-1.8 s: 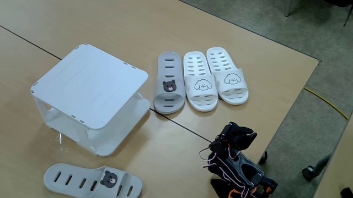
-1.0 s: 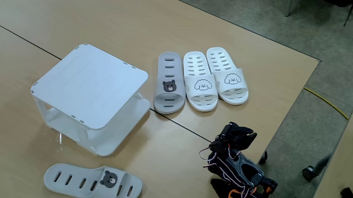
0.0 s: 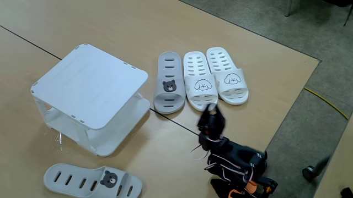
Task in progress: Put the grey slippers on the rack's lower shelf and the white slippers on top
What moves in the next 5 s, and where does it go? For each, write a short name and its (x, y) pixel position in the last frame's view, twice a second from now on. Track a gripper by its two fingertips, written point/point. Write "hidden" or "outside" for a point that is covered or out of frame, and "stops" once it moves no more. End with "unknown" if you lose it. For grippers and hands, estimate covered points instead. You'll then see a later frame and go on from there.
grey bear slipper: (93, 182) (93, 182) (93, 182) (93, 182) (93, 182) (93, 182) (91, 182) (99, 183) (120, 167) (129, 150) (125, 137)
gripper: (212, 101)/(212, 101) (154, 126)/(154, 126) (143, 178)/(143, 178) (139, 185)/(140, 189) (122, 182)/(125, 186) (110, 176)/(114, 183) (97, 176)/(99, 184) (97, 175)/(98, 175) (136, 157)/(136, 157) (146, 130)/(146, 130) (134, 126)/(134, 126)

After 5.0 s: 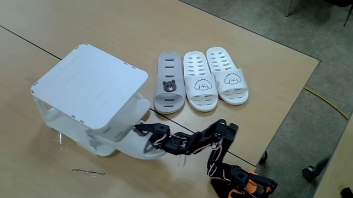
grey bear slipper: (125, 137) (110, 132) (94, 126) (89, 124) stops
gripper: (134, 126)/(134, 126) (112, 122)/(112, 122) (96, 116)/(96, 116) (98, 115)/(98, 123) (112, 117)/(113, 125) (141, 120)/(141, 120) (160, 121)/(160, 121) (170, 95)/(169, 99) (168, 85)/(166, 91) (168, 77)/(165, 83) (167, 75)/(166, 75)

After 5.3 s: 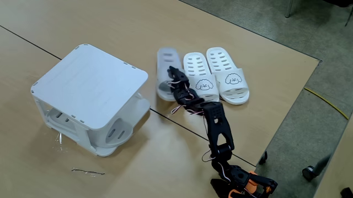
grey bear slipper: (170, 75) (182, 83) (181, 98) (174, 106) (162, 117) (147, 120) (136, 116) (128, 111) (120, 105) (113, 101) (115, 101)
gripper: (171, 66)/(171, 66) (184, 76)/(184, 76) (186, 93)/(186, 93) (177, 103)/(177, 103) (167, 110)/(167, 110) (156, 119)/(156, 119) (136, 108)/(136, 108) (119, 99)/(119, 99) (111, 94)/(111, 95) (113, 91)/(113, 94) (121, 96)/(122, 106)

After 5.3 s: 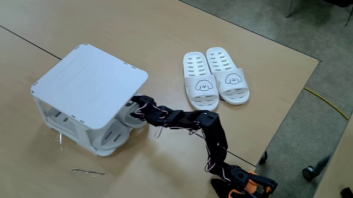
white puppy slipper: (201, 82) (201, 82) (201, 82) (201, 82) (201, 81) (200, 76) (199, 72) (209, 53) (202, 38) (146, 55) (116, 70)
gripper: (127, 98)/(128, 109) (161, 95)/(161, 95) (177, 108)/(177, 108) (204, 105)/(204, 105) (205, 87)/(202, 94) (202, 75)/(199, 82) (199, 65)/(199, 65) (213, 44)/(213, 45) (207, 29)/(207, 29) (158, 42)/(158, 43) (118, 82)/(118, 83)

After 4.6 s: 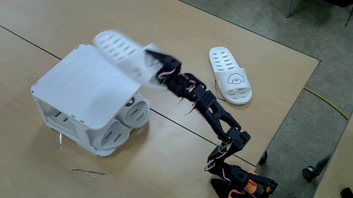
white puppy slipper: (132, 60) (112, 73) (91, 86) (79, 93) stops
gripper: (144, 52)/(144, 53) (109, 88)/(109, 88) (87, 83)/(87, 83) (85, 82)/(85, 82) (85, 80)/(86, 92) (93, 82)/(95, 95) (119, 82)/(119, 90) (151, 90)/(151, 90) (164, 107)/(164, 107) (215, 105)/(215, 105) (240, 98)/(240, 98)

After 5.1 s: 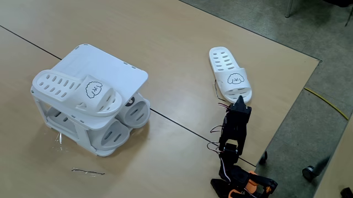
white puppy slipper: (231, 75) (231, 75) (230, 75) (230, 72) (232, 64) (232, 38) (177, 44) (129, 59) (106, 63) (96, 67) (94, 69)
gripper: (240, 95)/(239, 97) (242, 87)/(238, 92) (235, 78)/(232, 84) (233, 68)/(230, 74) (237, 61)/(237, 62) (242, 32)/(242, 32) (189, 37)/(188, 38) (145, 58)/(145, 58) (123, 52)/(123, 53) (114, 54)/(114, 55) (104, 61)/(104, 69)

